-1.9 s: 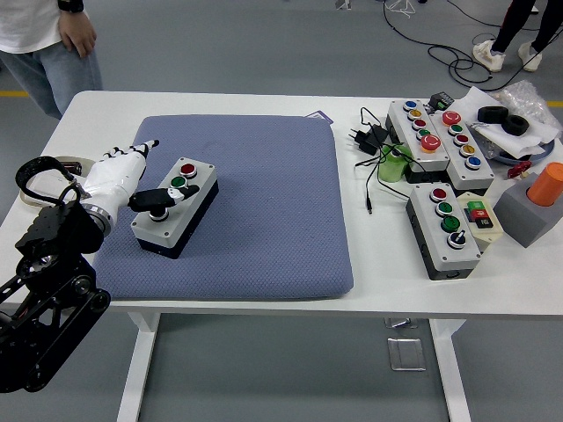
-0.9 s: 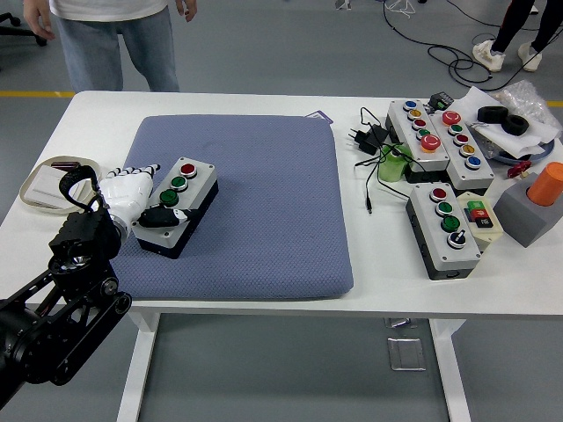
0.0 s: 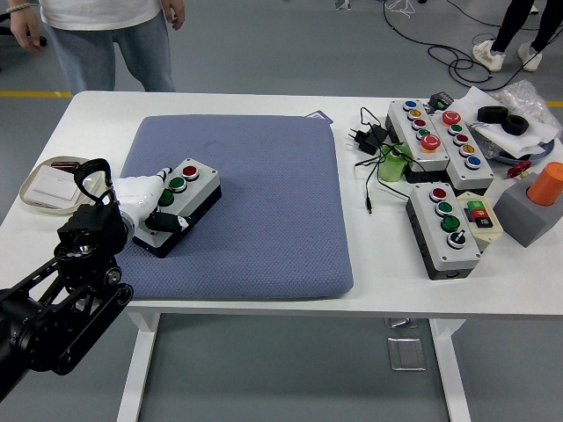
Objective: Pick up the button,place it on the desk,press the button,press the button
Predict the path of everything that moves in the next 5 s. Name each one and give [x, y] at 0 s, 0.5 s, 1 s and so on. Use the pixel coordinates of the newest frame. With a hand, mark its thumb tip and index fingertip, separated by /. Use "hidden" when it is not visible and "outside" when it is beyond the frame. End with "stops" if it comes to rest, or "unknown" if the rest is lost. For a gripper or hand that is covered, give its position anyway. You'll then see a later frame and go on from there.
grey four-button control box: [174, 207] [206, 202] [231, 208] [235, 213] [231, 215] [220, 222] stops
white and black robot hand: [191, 221]/[171, 171] [212, 220]/[209, 165] [231, 230]/[246, 173] [234, 236]/[259, 183] [229, 236]/[255, 184] [219, 241]/[246, 190] [224, 238]/[247, 183] [221, 215]/[241, 166] [213, 203]/[233, 169] [206, 209]/[229, 193] [205, 214]/[226, 201]
human hand on the left: [38, 45]/[38, 52] [38, 45]/[38, 52] [40, 45]/[39, 53] [41, 45]/[41, 54] [45, 44]/[46, 54] [61, 45]/[59, 55] [119, 48]/[117, 59] [129, 49]/[128, 60] [114, 47]/[112, 58] [77, 38]/[75, 48] [90, 39]/[88, 51]
human hand on the right: [170, 21]/[175, 29] [167, 22]/[173, 31] [165, 22]/[172, 31] [167, 21]/[173, 30] [170, 21]/[175, 29] [177, 17]/[180, 23] outside outside outside [187, 13]/[194, 11] [193, 11]/[198, 10]

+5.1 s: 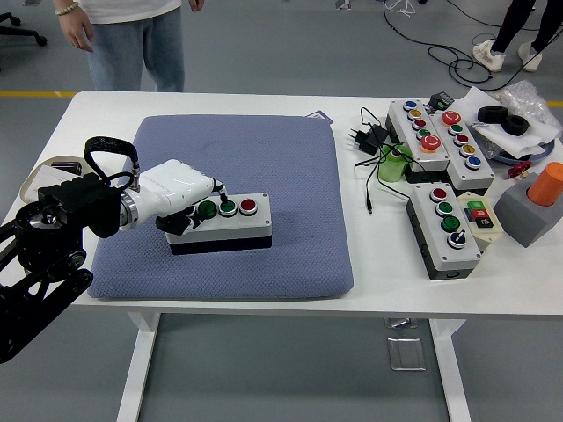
white and black robot hand: [205, 215]/[225, 203] [210, 219]/[228, 207] [208, 214]/[232, 198] [227, 214]/[252, 198] [229, 215]/[246, 205] [229, 228]/[251, 212] [217, 167]/[230, 142] [189, 100]/[170, 54] [101, 42]/[98, 35] [89, 60]/[97, 62] [74, 69]/[89, 75]
human hand on the left: [92, 40]/[91, 51] [98, 37]/[95, 47] [93, 33]/[91, 40] [47, 33]/[48, 40] outside outside outside outside outside outside outside
human hand on the right: [194, 11]/[199, 10] [185, 10]/[189, 8] [187, 11]/[193, 10] [158, 15]/[165, 17] [51, 28]/[60, 29] outside outside outside outside outside outside

